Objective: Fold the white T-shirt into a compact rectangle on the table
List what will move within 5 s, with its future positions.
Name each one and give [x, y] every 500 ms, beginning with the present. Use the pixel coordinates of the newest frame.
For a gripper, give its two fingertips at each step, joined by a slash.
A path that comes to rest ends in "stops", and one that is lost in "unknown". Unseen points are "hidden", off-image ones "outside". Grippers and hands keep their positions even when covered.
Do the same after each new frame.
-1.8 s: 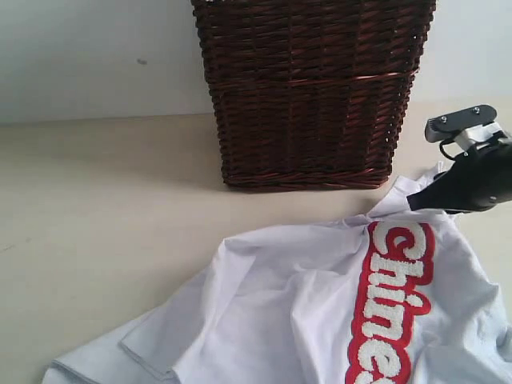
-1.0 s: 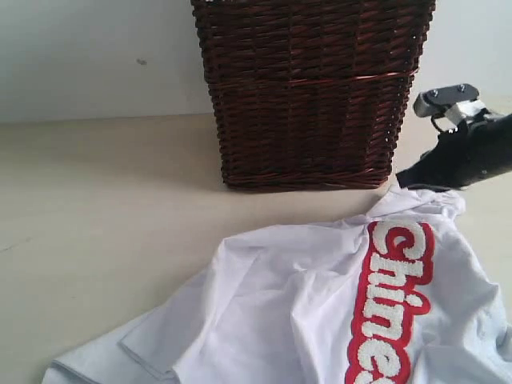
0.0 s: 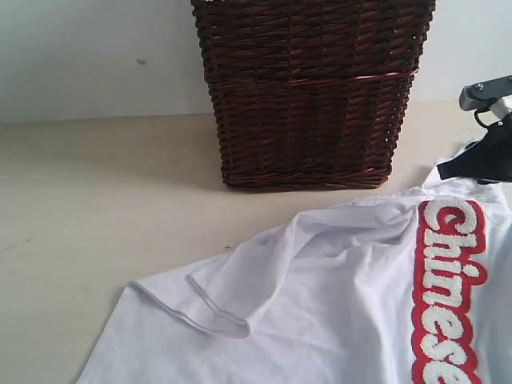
white T-shirt with red lettering: [340, 294] [340, 294] [340, 294] [342, 298] [342, 299] [345, 300] [358, 305] [356, 302] [356, 302] [354, 301] [351, 299]
robot's right gripper: [456, 171]/[469, 168] [443, 363]/[443, 363] [313, 339]/[313, 338] outside outside outside outside [198, 313]/[209, 272] [201, 352]/[212, 315] [211, 322]/[212, 318] [207, 293]/[207, 292]

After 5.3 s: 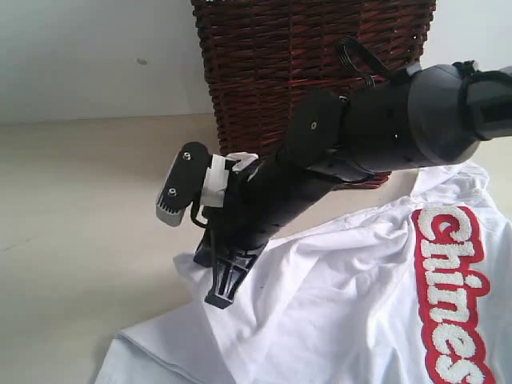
white T-shirt with red lettering: [349, 298] [327, 289] [315, 287] [315, 288] [315, 288] [315, 288] [314, 287] [313, 288] stops
robot's right gripper: [201, 259]/[201, 258] [186, 120]/[187, 119] [169, 146]/[190, 118] [161, 373]/[162, 373] outside outside outside outside outside [257, 209]/[257, 209] [482, 257]/[483, 256]

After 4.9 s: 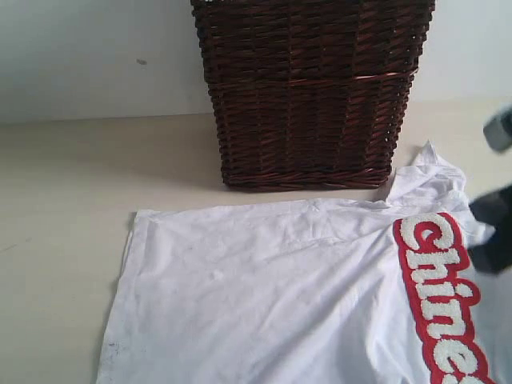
white T-shirt with red lettering: [312, 291] [312, 291] [312, 291] [312, 291] [312, 291] [312, 291] [312, 291] [312, 291] [312, 291] [309, 291] [293, 292]
robot's left gripper: outside outside outside outside outside outside outside [87, 259]/[88, 259] [137, 305]/[140, 337] [145, 336]/[145, 337] [136, 340]/[136, 341]
robot's right gripper: [474, 215]/[475, 214] outside outside outside outside outside outside outside outside outside [490, 218]/[490, 217]

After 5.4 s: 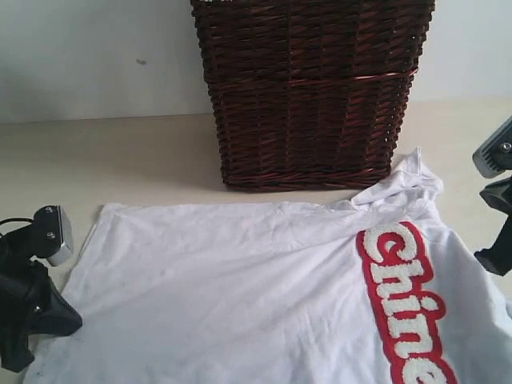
robot's left gripper: [74, 337]/[74, 337] [113, 269]/[113, 269] [132, 295]/[132, 296] [139, 309]/[139, 310] [132, 317]/[132, 317] [132, 317]/[132, 317] [132, 315]/[132, 315] [126, 152]/[126, 152] outside outside [50, 358]/[50, 359]
robot's right gripper: [488, 196]/[489, 196] [480, 204]/[480, 203] outside [493, 304]/outside [472, 313]/[482, 312] [506, 315]/[508, 315] outside outside outside outside outside

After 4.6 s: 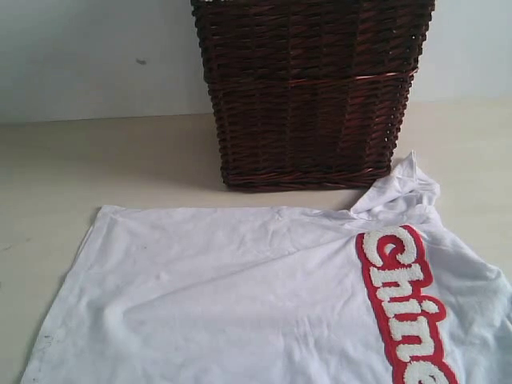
robot's left gripper: outside [57, 334]/[57, 335] [56, 288]/[28, 378] [62, 317]/outside [70, 324]/outside stops

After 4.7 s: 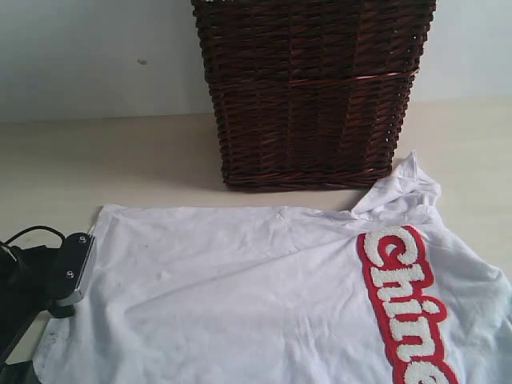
dark brown wicker basket: [310, 90] [310, 90] [310, 90] [305, 90] [277, 91] [246, 93] [226, 94] stops
robot's right gripper: outside outside [507, 100]/[507, 100] outside [431, 66]/[431, 66] [336, 67]/[336, 67] [401, 136]/[402, 136] [392, 175]/[395, 159] [395, 189]/[397, 180] [377, 152]/[377, 152] [403, 204]/[407, 181]

